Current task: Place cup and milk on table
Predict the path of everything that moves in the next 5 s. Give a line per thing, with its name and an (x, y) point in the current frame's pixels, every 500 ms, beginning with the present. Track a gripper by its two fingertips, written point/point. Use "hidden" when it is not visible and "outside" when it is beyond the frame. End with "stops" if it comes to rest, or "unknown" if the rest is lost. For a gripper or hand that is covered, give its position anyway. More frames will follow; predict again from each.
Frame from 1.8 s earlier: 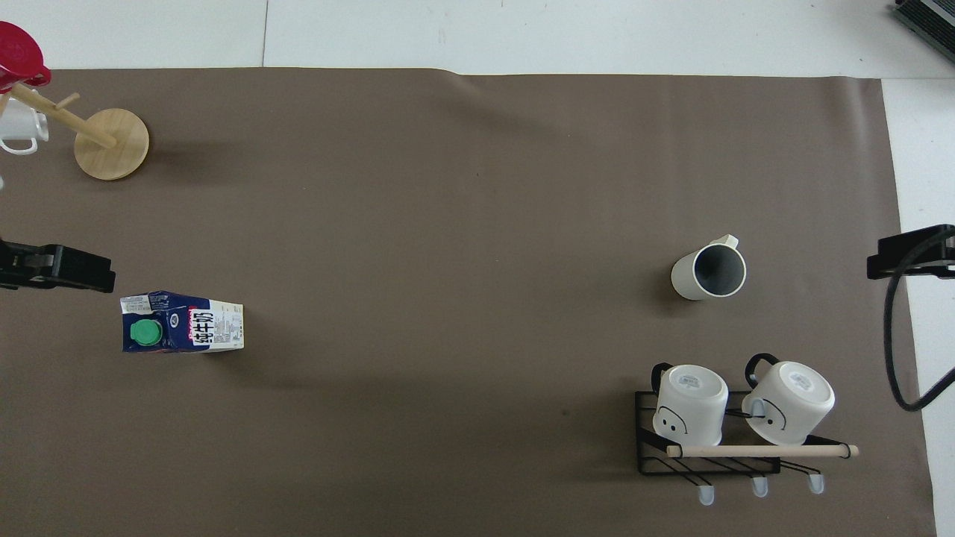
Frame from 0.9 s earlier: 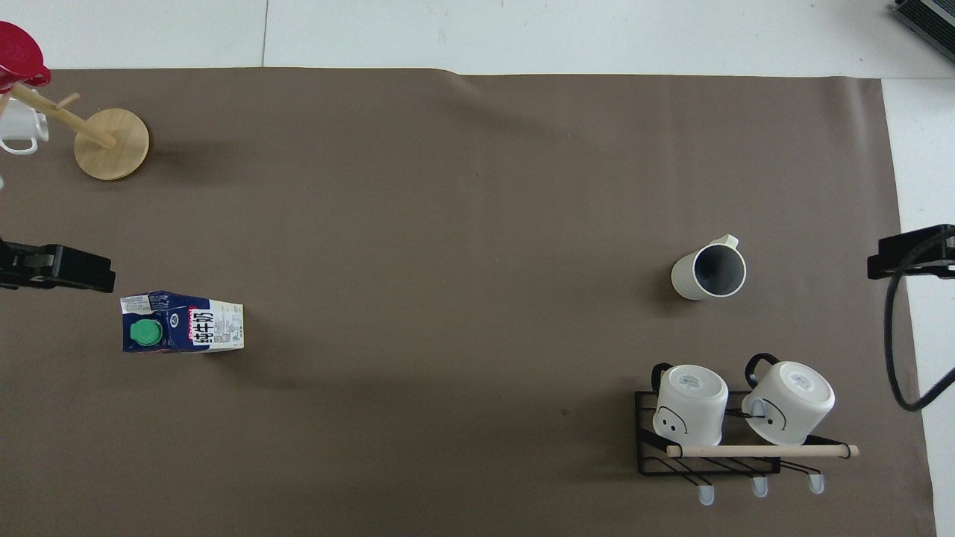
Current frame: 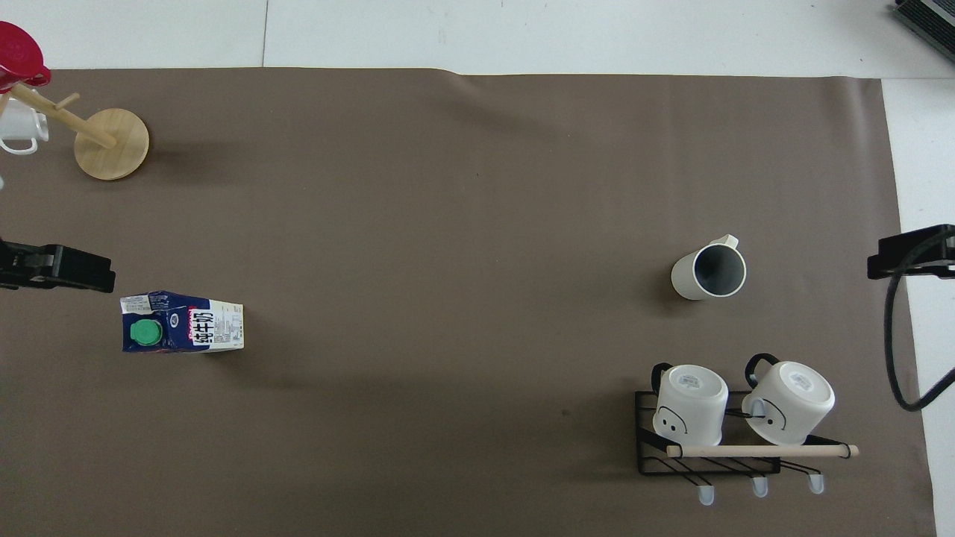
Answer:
robot's right gripper: outside/(876, 267) outside/(872, 272) (884, 261)/(803, 256) (769, 252)/(702, 254) (723, 263)/(666, 266) (714, 276)/(660, 278) (697, 280)/(671, 281) (685, 271)/(682, 271) (689, 257)/(686, 257) (633, 266)/(630, 266) (563, 289)/(560, 289)

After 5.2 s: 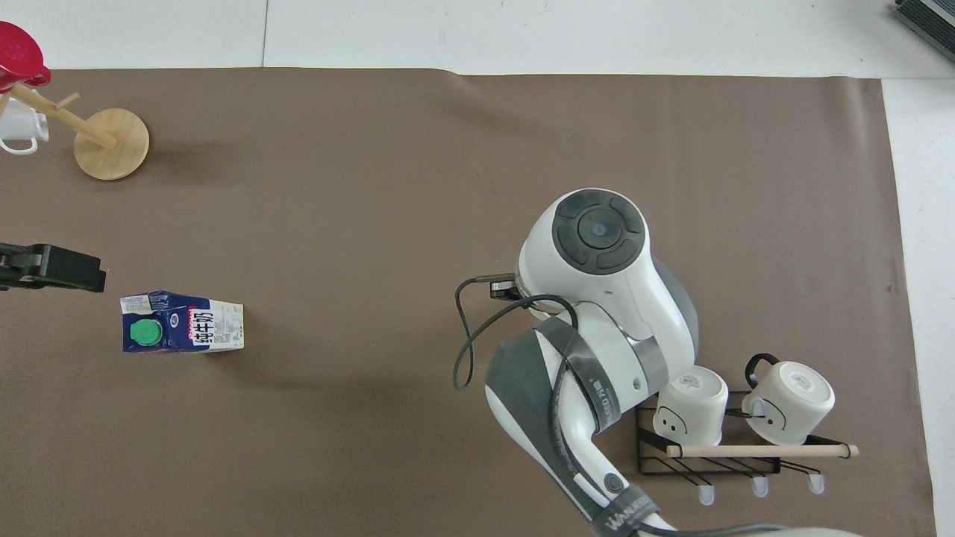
robot's left gripper: (93, 280)/(2, 280) (92, 286)/(3, 287) (129, 300)/(49, 300) (152, 309)/(77, 309) (169, 315)/(98, 314) (181, 324)/(113, 323) (183, 324)/(114, 324) (183, 326)/(120, 326) (179, 325)/(129, 324) stops
robot's right gripper: (530, 296)/(528, 296) (483, 314)/(481, 314) (481, 321)/(478, 321) (479, 325)/(476, 325) (494, 324)/(461, 325) (509, 307)/(452, 308) (602, 276)/(537, 274) (739, 269)/(669, 263) (826, 290)/(753, 280) (901, 303)/(829, 293) (942, 292)/(864, 283)

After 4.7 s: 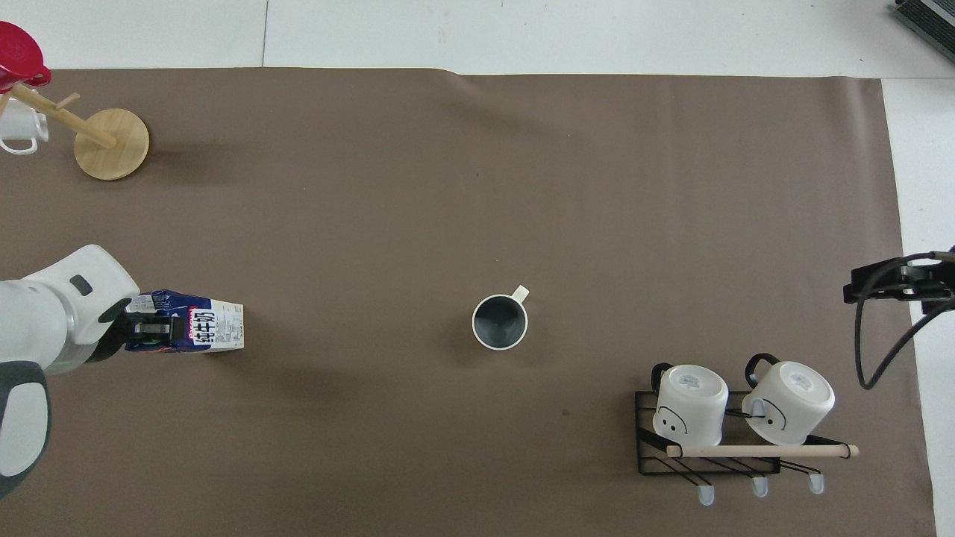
blue milk carton: (182, 324) (198, 318) (226, 316) (285, 317) (343, 316) (375, 314) (399, 312) stops
robot's left gripper: (175, 324)/(134, 324) (177, 318)/(136, 318) (244, 319)/(202, 321) (296, 315)/(254, 316) (360, 316)/(321, 319) (388, 308)/(351, 313) (400, 309)/(362, 312) (411, 313)/(372, 316) (421, 311)/(371, 315) (425, 301)/(358, 307) (360, 284)/(284, 296)
robot's right gripper: (920, 305)/(848, 295) outside/(884, 274) outside/(915, 273) outside/(911, 289) stops

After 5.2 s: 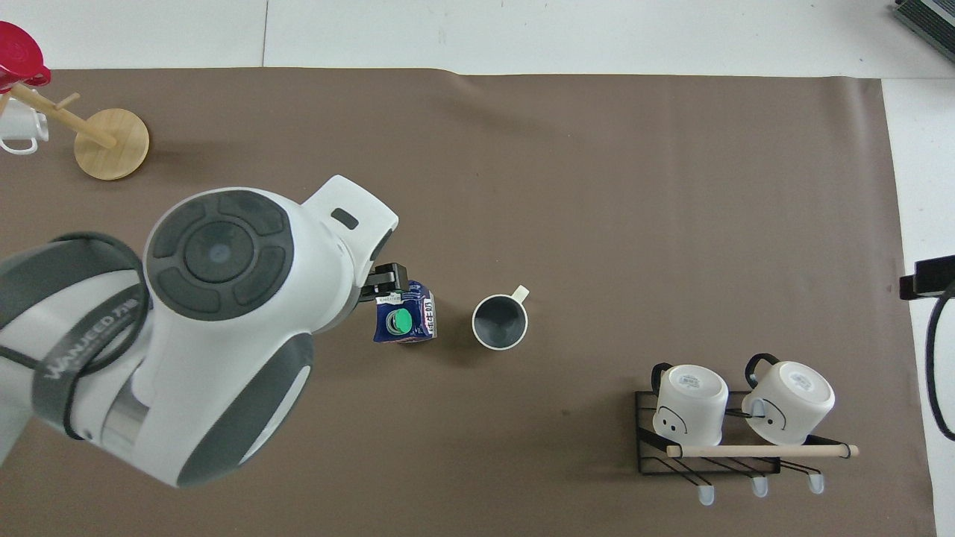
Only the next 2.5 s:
robot's left gripper: (300, 275)/(217, 285) (174, 274)/(83, 286) (125, 276)/(38, 284) (102, 276)/(14, 287) (102, 278)/(15, 289) (106, 283)/(19, 291)

